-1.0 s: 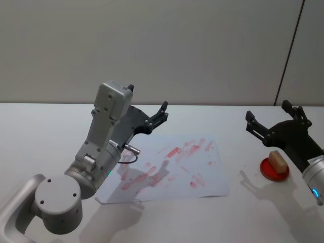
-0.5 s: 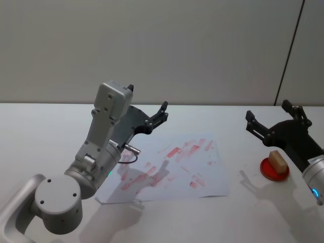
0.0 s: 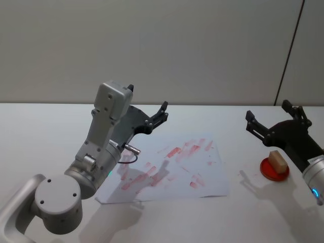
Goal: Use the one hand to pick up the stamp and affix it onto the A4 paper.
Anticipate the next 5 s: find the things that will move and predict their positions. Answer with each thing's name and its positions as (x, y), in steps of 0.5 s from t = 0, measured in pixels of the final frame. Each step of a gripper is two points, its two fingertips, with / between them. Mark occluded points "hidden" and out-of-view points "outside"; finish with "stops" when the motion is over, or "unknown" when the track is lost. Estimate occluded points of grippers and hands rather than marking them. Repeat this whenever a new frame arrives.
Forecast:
wooden stamp: (277, 162) (277, 162) (277, 162) (277, 162) (277, 162) (277, 162) (277, 162) (277, 162) (277, 162) (275, 162) (267, 145)
robot's right gripper: (248, 117)/(281, 106) (249, 117)/(282, 107) (287, 137)/(323, 130) (302, 159)/outside (292, 161)/outside (276, 162)/(307, 155) (267, 165)/(297, 157) (261, 167)/(289, 159) (264, 165)/(280, 160) (269, 164)/(275, 162) (262, 147)/(268, 145)

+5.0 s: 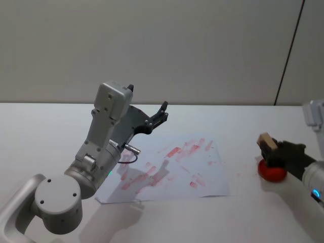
wooden stamp: (267, 145) (236, 128) (219, 138) (206, 154) (192, 171) (195, 172) (201, 164) (209, 139) (248, 141) (271, 147) (277, 155)
white paper with red marks: (164, 168) (164, 168) (164, 168) (164, 168) (164, 168) (165, 168) (171, 165) stops
robot's right gripper: (262, 147)/(268, 145) (234, 126)/(240, 124) (203, 139)/(209, 136) (190, 164)/(195, 160) (189, 175)/(194, 171) (193, 178)/(197, 174) (198, 169)/(203, 165) (204, 144)/(209, 140) (245, 141)/(251, 138) (269, 153)/(275, 150) (272, 158)/(278, 155)

